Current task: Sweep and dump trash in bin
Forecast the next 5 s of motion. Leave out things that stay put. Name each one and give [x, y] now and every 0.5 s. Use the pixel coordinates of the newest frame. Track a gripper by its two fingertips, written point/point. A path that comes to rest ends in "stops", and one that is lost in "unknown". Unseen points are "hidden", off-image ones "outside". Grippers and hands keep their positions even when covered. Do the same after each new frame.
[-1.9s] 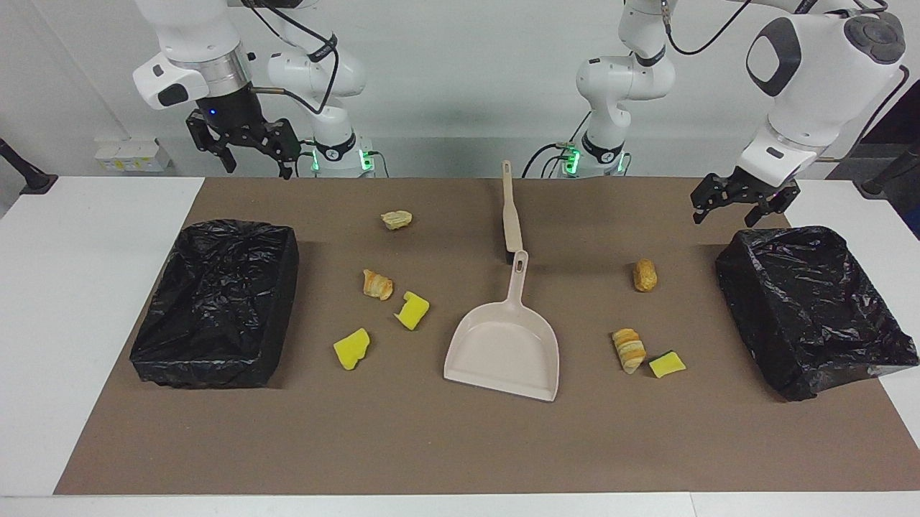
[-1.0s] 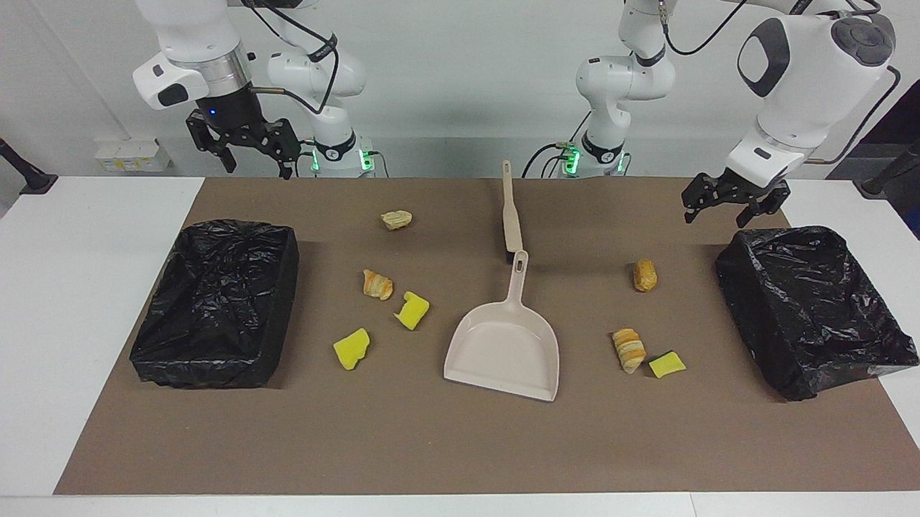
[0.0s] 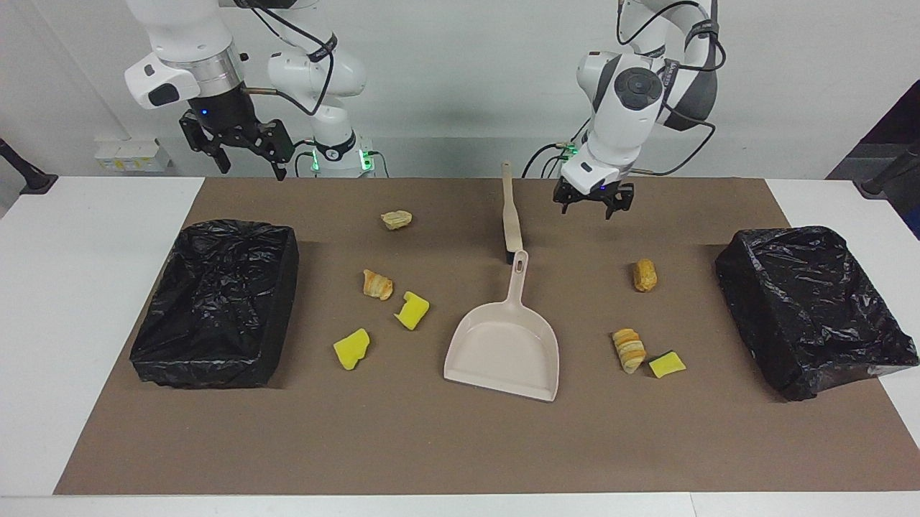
beige dustpan: [505, 342] [505, 342] [505, 342] [505, 342] [505, 342] [505, 342] [505, 342] [505, 341] [513, 336] [526, 332] [535, 332]
beige hand brush with black bristles: [512, 218] [512, 218] [512, 218] [512, 218] hidden [503, 215] [509, 213] hidden hidden [693, 269] [710, 275]
robot's left gripper: [565, 211]/[605, 216] [512, 199]/[548, 203] [492, 193]/[526, 196] [488, 187]/[519, 191] [490, 189]/[511, 192] [496, 190]/[505, 191] [507, 189]/[516, 190] [558, 192]/[568, 194] [636, 200]/[646, 203] [687, 223]/[698, 226] [699, 236]/[710, 236]
robot's right gripper: [229, 170]/[280, 177] [250, 174]/[302, 179] [330, 215]/[380, 223] [429, 245]/[475, 252] [480, 281]/[522, 289] [493, 289]/[533, 296] [500, 288]/[537, 294] [502, 293]/[533, 298] [512, 291]/[526, 293] [511, 280]/[525, 280] [498, 287]/[510, 281]

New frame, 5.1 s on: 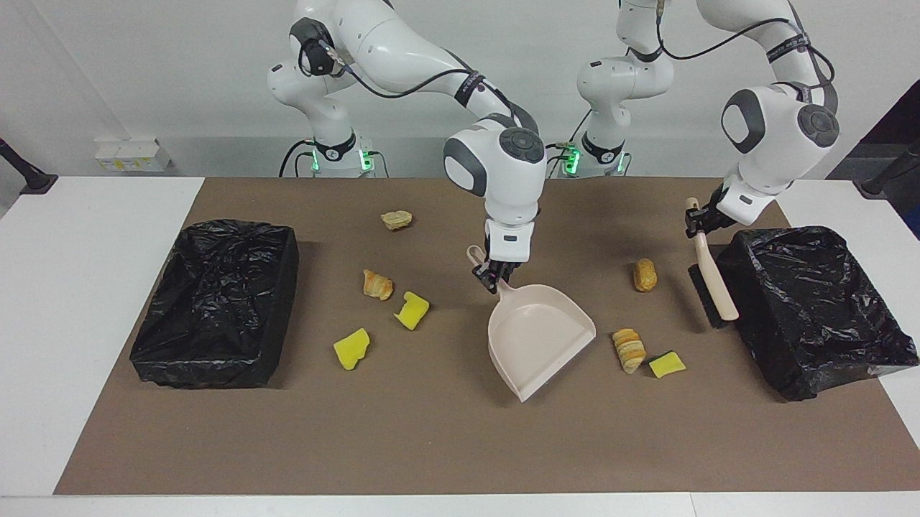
beige dustpan: [536, 333] [521, 329] [501, 329] [496, 324] [494, 320] [494, 320] [494, 319] [494, 319] [497, 318] [503, 311] [505, 303]
beige hand brush with black bristles: [712, 274] [692, 259] [661, 253] [651, 276] [640, 303] [611, 316] [558, 309] [535, 297] [597, 298] [621, 305] [611, 307]
brown bread roll: [645, 274] [645, 274] [643, 275] [634, 289] [614, 304] [592, 304] [579, 296] stops
large striped croissant piece: [628, 349] [628, 349] [628, 349] [628, 349] [624, 351] [597, 359] [547, 353] [524, 355] [527, 347] [532, 338] [533, 329]
yellow sponge piece: [667, 363] [667, 363] [667, 363] [667, 363] [665, 364] [651, 364] [634, 356] [634, 356] [634, 356] [621, 356] [599, 356]
robot's left gripper: [690, 235]/[701, 234] [663, 228]/[671, 224] [620, 224]/[627, 218] [620, 248]/[628, 244] [613, 271]/[623, 268] [594, 279]/[605, 278] [538, 273]/[549, 273] [517, 260]/[528, 261] [578, 255]/[589, 255] [648, 278]/[658, 276] [599, 269]/[610, 269]
robot's right gripper: [492, 291]/[502, 284] [473, 305]/[478, 294] [449, 320]/[451, 308] [449, 323]/[449, 310] [446, 322]/[446, 309] [448, 323]/[448, 310] [450, 321]/[449, 309] [450, 321]/[449, 309] [451, 320]/[451, 308] [463, 315]/[463, 302] [460, 304]/[460, 292]

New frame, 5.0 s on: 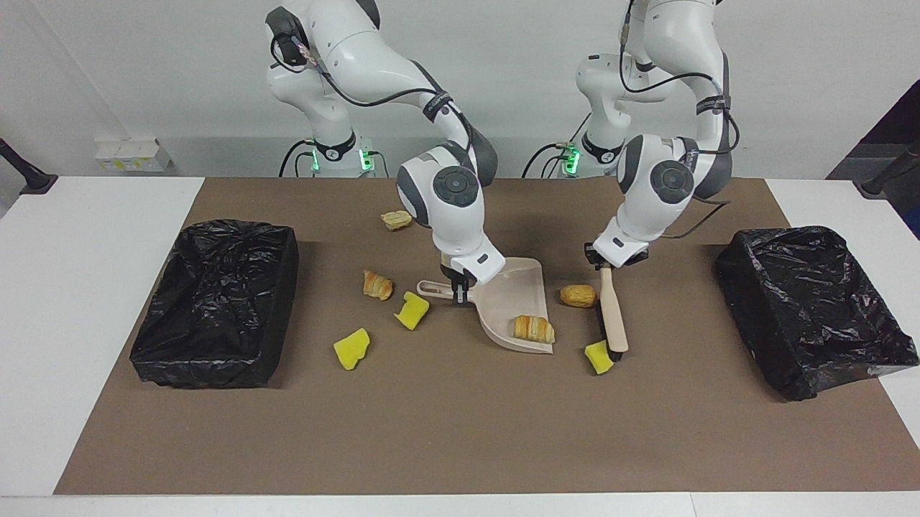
beige dustpan: [505, 303] [502, 299] [500, 297] [492, 303] [464, 300] [392, 288] [284, 276] [206, 268] [190, 271] [186, 269] [171, 265]
beige hand brush with black bristles: [611, 307] [535, 284] [512, 268] [554, 260] [546, 240] [521, 221] [513, 216] stops
brown bread roll: [578, 296] [512, 271] [491, 271] [491, 276] [469, 273] [404, 261] [304, 247] [229, 239] [225, 245] [266, 257] [269, 254]
large striped croissant piece: [533, 329] [508, 319] [488, 303] [482, 312] [454, 311] [382, 300] [275, 288] [193, 278] [190, 279] [245, 285] [253, 286]
yellow sponge piece: [599, 356] [544, 334] [513, 321] [506, 324] [480, 322] [408, 311] [299, 298] [216, 289] [208, 298] [242, 314] [247, 316]
robot's left gripper: [599, 269]/[610, 269] [527, 248]/[538, 250] [500, 232]/[510, 234] [549, 222]/[559, 223] [539, 206]/[549, 206] [501, 185]/[510, 184] [502, 187]/[511, 187] [495, 192]/[523, 189] [520, 215]/[556, 211] [596, 236]/[634, 236] [656, 234]/[698, 239]
robot's right gripper: [460, 304]/[460, 292] [458, 298]/[458, 287] [456, 299]/[456, 287] [448, 305]/[448, 293] [414, 304]/[414, 292] [349, 286]/[351, 273] [214, 274]/[219, 261] [137, 258]/[144, 245] [131, 252]/[138, 239] [127, 244]/[134, 231] [103, 231]/[112, 219]

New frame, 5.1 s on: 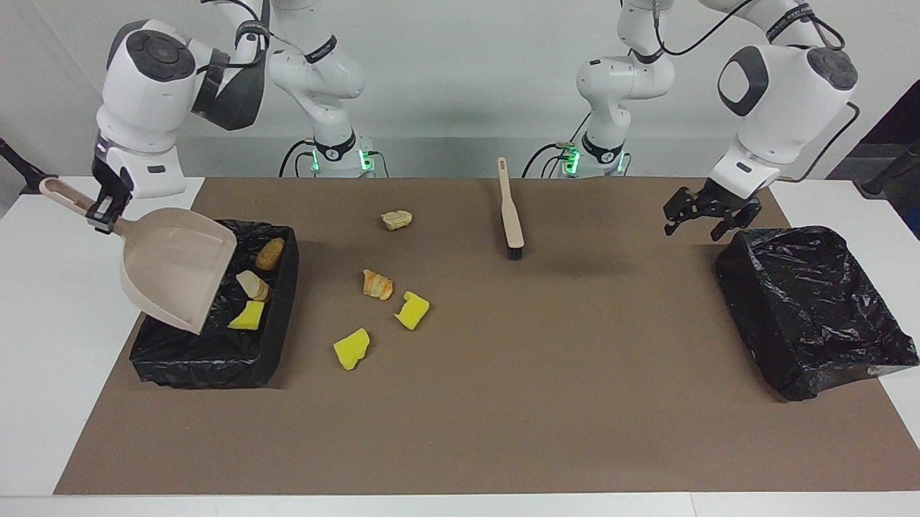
beige dustpan: [168, 264] [232, 285] [327, 315] [403, 353] [471, 357] [524, 348] [532, 345] stops
robot's left gripper: [669, 232]/[712, 237] [706, 202]/[753, 205] [704, 198]/[751, 199] [699, 198]/[746, 201] [697, 200]/[745, 203] [690, 202]/[739, 206] [687, 205]/[734, 209] [672, 232]/[718, 235] [628, 279]/[673, 285] [531, 268]/[573, 273] [504, 274]/[542, 276]
robot's right gripper: [103, 230]/[112, 218] [163, 244]/[175, 233] [280, 259]/[296, 252] [384, 290]/[401, 288] [468, 302]/[483, 303] [511, 295]/[525, 295] [517, 294]/[531, 293] [512, 294]/[536, 293] [443, 284]/[491, 288] [332, 207]/[382, 216] [276, 172]/[327, 183]

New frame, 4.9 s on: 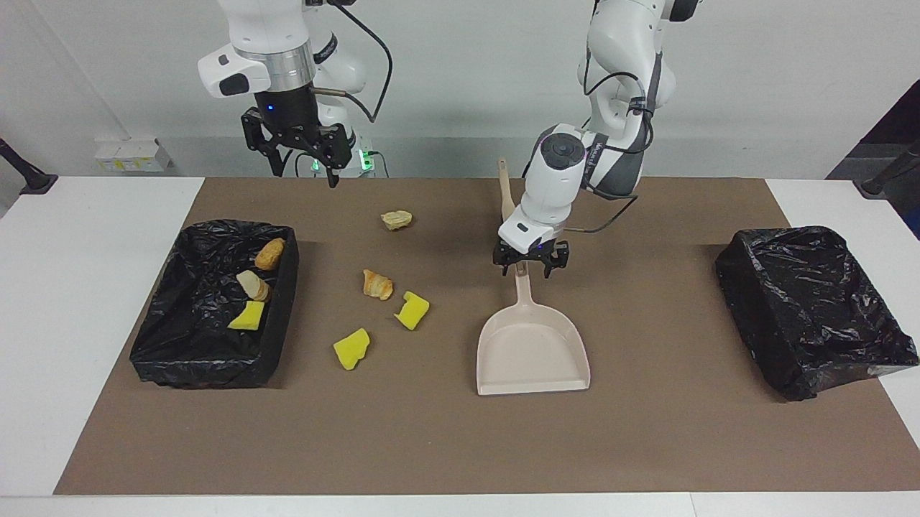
beige dustpan: [532, 343] [532, 343] [532, 346] [573, 365] [606, 362] [624, 327] [611, 294] [602, 289] [602, 288] [596, 287] [564, 288]
beige hand brush with black bristles: [512, 215] [512, 215] [512, 215] [512, 215] [512, 215] [512, 215] [512, 215] [512, 215] [509, 215] [502, 215] [443, 200]
robot's left gripper: [506, 273]/[545, 275] [507, 278]/[536, 279] [519, 281]/[532, 282] [579, 294]/[593, 297] [642, 295]/[655, 304] [681, 283]/[690, 294] [681, 274]/[686, 287] [672, 274]/[675, 286] [671, 274]/[675, 286] [664, 271]/[667, 283] [629, 269]/[633, 281]
robot's right gripper: [282, 174]/[333, 185] [264, 167]/[315, 177] [268, 165]/[318, 174] [289, 164]/[340, 170] [380, 154]/[427, 155] [458, 160]/[498, 160] [484, 174]/[518, 173] [486, 181]/[518, 179] [491, 181]/[507, 181] [497, 182]/[506, 182] [459, 165]/[468, 168]

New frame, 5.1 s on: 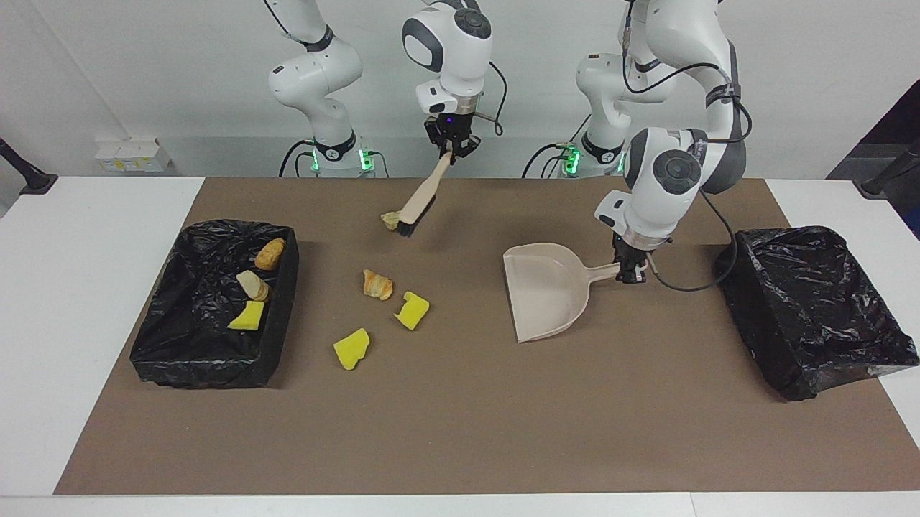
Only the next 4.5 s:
beige dustpan: [553, 289] [530, 270] [522, 261] [517, 263] [511, 268] [509, 277] [501, 289] [489, 290] [479, 286] [477, 287]
beige hand brush with black bristles: [424, 195] [388, 188] [395, 201] [404, 233] [410, 263] [401, 275] [370, 306] [327, 325] [319, 326] [375, 311]
pale bread scrap: [397, 220] [397, 220] [397, 225] [404, 251] [414, 286] [413, 287] [413, 287] [413, 287] [413, 287] [422, 281]
small croissant piece: [377, 284] [377, 284] [377, 284] [381, 293] [388, 309] [388, 309] [388, 309] [388, 309] [388, 309] [407, 304]
yellow sponge piece: [413, 310] [413, 310] [413, 310] [414, 313] [416, 319] [417, 320] [417, 320] [417, 320] [417, 320] [447, 305]
yellow sponge piece: [351, 348] [351, 348] [351, 348] [351, 348] [351, 348] [351, 348] [351, 348] [351, 348] [355, 347] [403, 331]
robot's left gripper: [617, 267]/[620, 279] [592, 254]/[594, 265] [585, 249]/[586, 260] [575, 247]/[577, 258] [570, 246]/[573, 257] [568, 248]/[573, 258] [561, 259]/[567, 269] [547, 258]/[553, 269] [538, 255]/[543, 265] [537, 256]/[543, 266]
robot's right gripper: [443, 159]/[452, 163] [416, 153]/[423, 159] [430, 166]/[437, 172] [434, 204]/[441, 210] [451, 227]/[458, 233] [428, 229]/[438, 233] [368, 258]/[380, 258] [315, 279]/[327, 278] [304, 281]/[316, 279] [354, 268]/[365, 265]

